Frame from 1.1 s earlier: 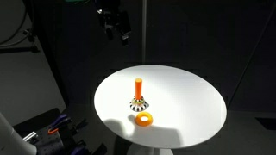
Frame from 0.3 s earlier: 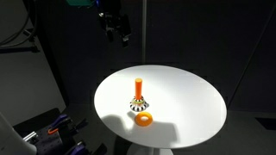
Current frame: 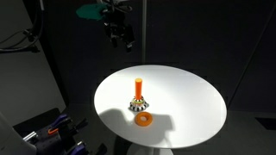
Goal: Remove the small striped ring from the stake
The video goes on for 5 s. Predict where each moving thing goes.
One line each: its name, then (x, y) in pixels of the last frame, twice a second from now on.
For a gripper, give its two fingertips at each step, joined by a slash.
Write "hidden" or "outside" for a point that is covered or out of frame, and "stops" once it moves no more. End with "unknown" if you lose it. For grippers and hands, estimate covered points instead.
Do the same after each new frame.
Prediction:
gripper: (128, 53)/(116, 48) (133, 71)/(122, 66) (133, 77)/(123, 71) (135, 86)/(125, 79) (138, 95)/(128, 88) (138, 97)/(128, 91) (140, 101)/(130, 94) (140, 104)/(131, 97) (142, 102)/(132, 95) (144, 102)/(134, 95) (143, 103)/(136, 98)

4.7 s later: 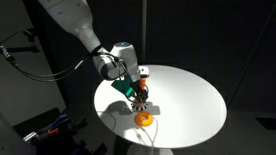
small black-and-white striped ring: (141, 98) (143, 97) (145, 94) (146, 93) (145, 96) (144, 98) (143, 98) (145, 95) (146, 94) (147, 88) (148, 77)
orange stacking stake with striped base: (141, 96) (143, 95) (145, 92) (146, 91) (145, 94) (144, 96) (143, 97) (145, 98) stops
gripper: (144, 102)/(134, 96) (144, 102)/(137, 98) (146, 98)/(140, 94) (148, 95)/(141, 90) (146, 102)/(139, 97) (145, 102)/(138, 97) (145, 102)/(138, 97) (147, 100)/(140, 96) (148, 98)/(141, 94) (148, 93)/(141, 89) (151, 81)/(144, 78)

